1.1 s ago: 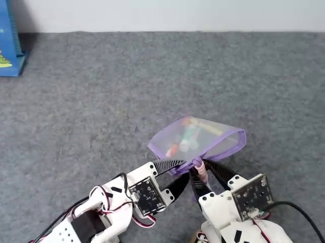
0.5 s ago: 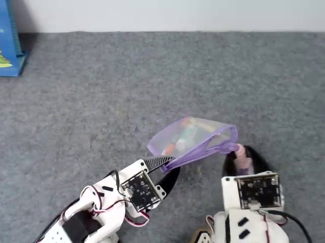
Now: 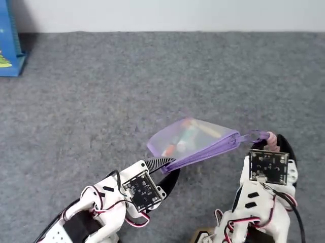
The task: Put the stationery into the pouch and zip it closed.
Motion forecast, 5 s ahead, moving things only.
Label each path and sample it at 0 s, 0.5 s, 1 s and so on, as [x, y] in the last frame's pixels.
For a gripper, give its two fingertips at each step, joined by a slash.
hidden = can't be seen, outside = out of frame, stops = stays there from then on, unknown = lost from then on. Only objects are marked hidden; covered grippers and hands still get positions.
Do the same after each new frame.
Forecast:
purple mesh zipper pouch: [191, 143] [191, 148] [181, 148] [168, 165] [159, 187] stops
white pen with orange cap: [176, 137] [177, 136] [171, 132] [163, 146] [159, 164] stops
gray and orange pen: [178, 139] [178, 139] [172, 136] [163, 151] [158, 172] stops
green glue stick: [187, 138] [187, 139] [181, 137] [173, 153] [167, 170] stops
white eraser: [193, 140] [193, 141] [186, 141] [176, 159] [171, 180] stops
pale yellow pen: [206, 129] [208, 133] [202, 139] [191, 159] [185, 173] stops
left gripper: [176, 159]/[180, 166] [166, 155]/[179, 173] [145, 151]/[166, 172] [123, 143]/[152, 159] [99, 128]/[129, 134] [88, 122]/[106, 122] [92, 127]/[95, 127] [96, 148]/[101, 149] [96, 153]/[101, 153] stops
right gripper: [267, 136]/[279, 134] [256, 151]/[288, 150] [227, 166]/[263, 160] [210, 166]/[245, 156] [218, 152]/[242, 147] [223, 144]/[228, 145] [218, 146]/[222, 146] [216, 159]/[219, 159] [214, 176]/[217, 176] stops

